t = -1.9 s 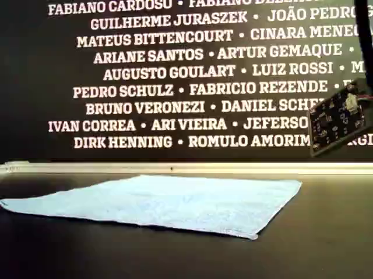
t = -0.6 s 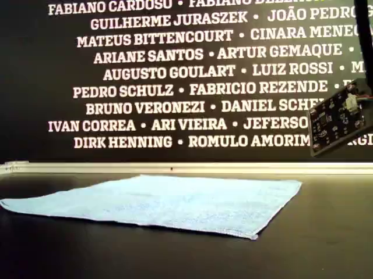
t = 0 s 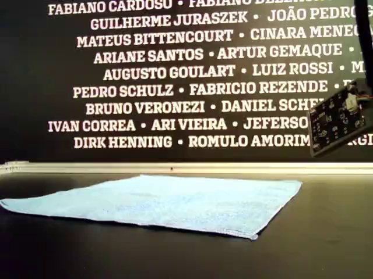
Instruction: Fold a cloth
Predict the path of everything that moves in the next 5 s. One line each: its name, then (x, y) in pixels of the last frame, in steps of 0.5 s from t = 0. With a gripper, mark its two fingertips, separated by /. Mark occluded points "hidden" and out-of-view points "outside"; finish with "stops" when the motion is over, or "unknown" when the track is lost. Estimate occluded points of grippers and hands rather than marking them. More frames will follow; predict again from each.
left gripper: outside outside outside outside outside (0, 206)/(1, 181) (2, 209)/(23, 181) (8, 208)/(32, 180) (10, 208)/(33, 180) (10, 207)/(24, 193) (8, 208)/(13, 203)
right gripper: outside outside outside outside (272, 222)/(262, 196) (275, 235)/(263, 207) (234, 238)/(225, 211) (228, 238)/(219, 211) (243, 233)/(232, 208) (244, 230)/(237, 217) (241, 229)/(237, 222)

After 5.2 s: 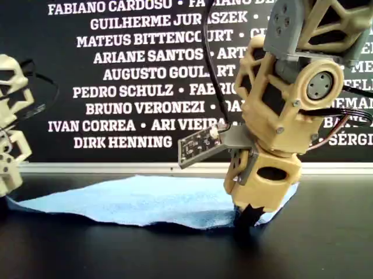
light blue cloth: (171, 202) (159, 207) (143, 204) (146, 195) (155, 183) (163, 176) (171, 178) (175, 177) (176, 173) (177, 173) (177, 180)
left gripper: (6, 209)/(9, 205) (0, 201)/(0, 196) outside outside outside (56, 162)/(61, 159) (77, 166)/(82, 163) (88, 170)/(93, 168) (87, 161)/(90, 159) (87, 162)/(91, 160) (86, 165)/(91, 163)
right gripper: (240, 229)/(236, 223) (266, 228)/(261, 222) (281, 219)/(276, 213) (272, 192)/(267, 188) (258, 162)/(253, 158) (249, 144)/(245, 141) (257, 146)/(253, 143) (256, 144)/(253, 141) (257, 143)/(253, 140) (256, 141)/(252, 138) (256, 151)/(251, 148)

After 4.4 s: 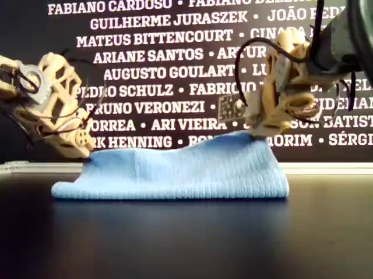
light blue cloth: (177, 171) (177, 178) (176, 185) (176, 189) stops
left gripper: (87, 162)/(91, 159) (86, 164)/(91, 162) (85, 167)/(90, 165) (84, 169)/(90, 167) outside outside outside outside outside (0, 189)/(20, 160) (16, 191)/(36, 162)
right gripper: (256, 139)/(252, 137) (256, 149)/(251, 146) (256, 159)/(251, 155) (256, 164)/(250, 161) outside outside outside outside outside (318, 212)/(309, 186) (306, 209)/(297, 184)

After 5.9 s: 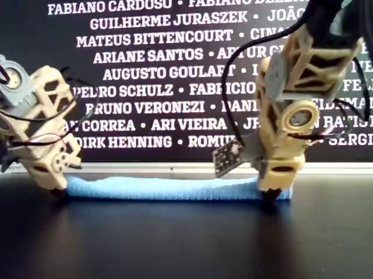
light blue cloth: (176, 189) (177, 188) (178, 188) (178, 188) (174, 180) (149, 185) (135, 196) (135, 205) (139, 209) (143, 213) (143, 213)
left gripper: (63, 198)/(81, 168) (69, 197)/(85, 169) (71, 196)/(80, 182) (70, 196)/(76, 189) (52, 188)/(57, 184) (15, 183)/(18, 179) (0, 182)/(1, 177) outside outside outside outside
right gripper: (269, 200)/(262, 176) (269, 199)/(263, 177) (269, 198)/(265, 188) (268, 195)/(265, 189) (276, 177)/(271, 173) (265, 184)/(260, 180) (267, 192)/(262, 187) (277, 192)/(271, 187) (287, 188)/(279, 184) (293, 181)/(286, 179) (296, 156)/(286, 152)

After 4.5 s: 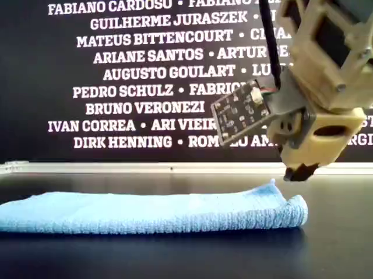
light blue cloth: (143, 213) (143, 213) (143, 213) (143, 213) (143, 213) (143, 213) (143, 212) (143, 210) (136, 205) (111, 197) (86, 193)
right gripper: (293, 181)/(286, 179) (296, 156)/(286, 152) (296, 213)/(279, 189) (295, 219)/(279, 196) (293, 225)/(279, 203) (296, 230)/(280, 207) (296, 225)/(290, 216) (285, 199)/(278, 194) (218, 162)/(212, 157) (134, 141)/(126, 138) (66, 134)/(58, 130)

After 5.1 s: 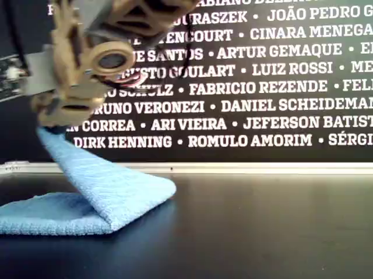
light blue cloth: (82, 192) (71, 205) (70, 207) stops
right gripper: (53, 133)/(45, 129) (17, 176)/(8, 173) (18, 184)/(7, 179) (94, 178)/(80, 166) (295, 100)/(286, 93) outside outside outside outside outside outside

